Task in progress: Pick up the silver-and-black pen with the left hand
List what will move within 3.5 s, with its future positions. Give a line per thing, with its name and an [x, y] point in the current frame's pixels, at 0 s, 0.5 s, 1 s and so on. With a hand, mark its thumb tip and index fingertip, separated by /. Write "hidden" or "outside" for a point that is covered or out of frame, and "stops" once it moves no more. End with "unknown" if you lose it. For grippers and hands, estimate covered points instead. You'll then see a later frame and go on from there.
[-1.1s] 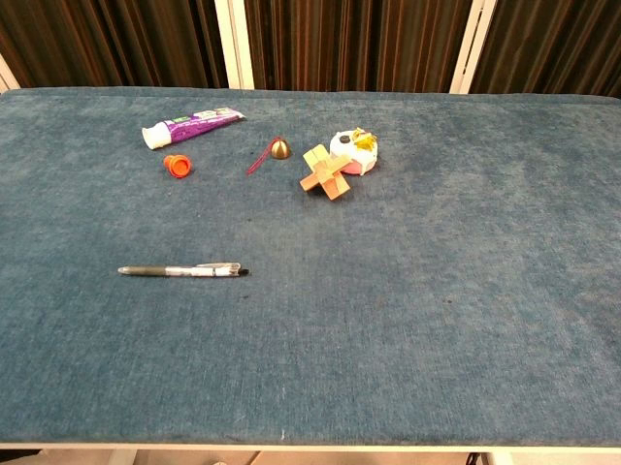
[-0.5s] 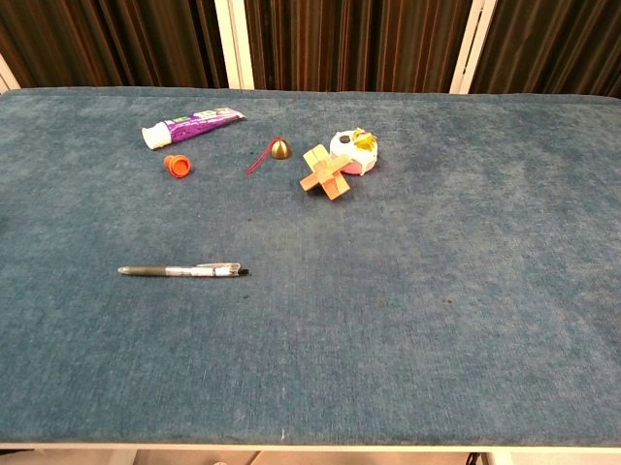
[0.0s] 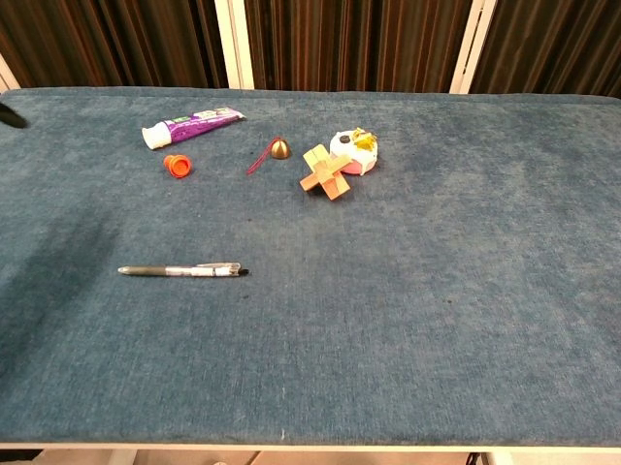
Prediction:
silver-and-black pen: [184, 271] [184, 271] [184, 271] [184, 271] [184, 271] [183, 270] [168, 238] [148, 195]
left robot hand: [0, 189]/[25, 125] [136, 252]/[164, 199] [169, 272]/[187, 233] [187, 278]/[200, 247] [193, 278]/[200, 256] [189, 276]/[192, 263] [175, 244]/[178, 234] [157, 201]/[161, 189]

